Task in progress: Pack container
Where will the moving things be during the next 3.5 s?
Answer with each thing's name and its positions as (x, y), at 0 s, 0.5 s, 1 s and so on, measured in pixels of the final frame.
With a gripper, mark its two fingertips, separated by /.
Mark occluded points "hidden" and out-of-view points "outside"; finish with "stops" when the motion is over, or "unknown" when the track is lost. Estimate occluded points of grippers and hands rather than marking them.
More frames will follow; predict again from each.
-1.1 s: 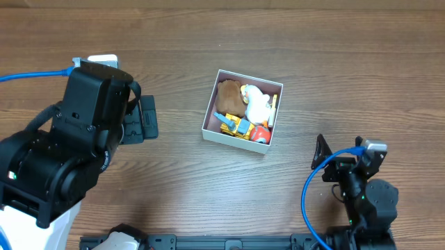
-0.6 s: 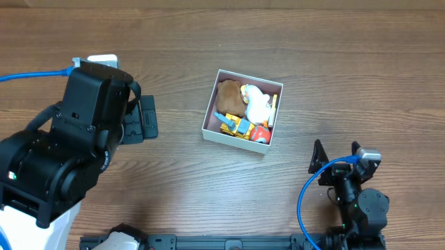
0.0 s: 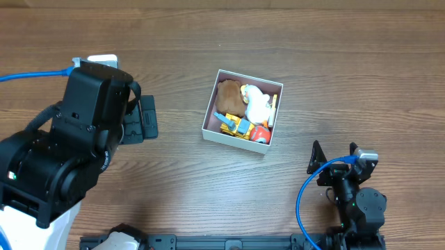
robot's left gripper: (92, 112)/(145, 108) (92, 112)/(145, 108) (101, 77)/(153, 70) (102, 100)/(144, 89) (102, 139)/(132, 125) (98, 148)/(126, 132) stops

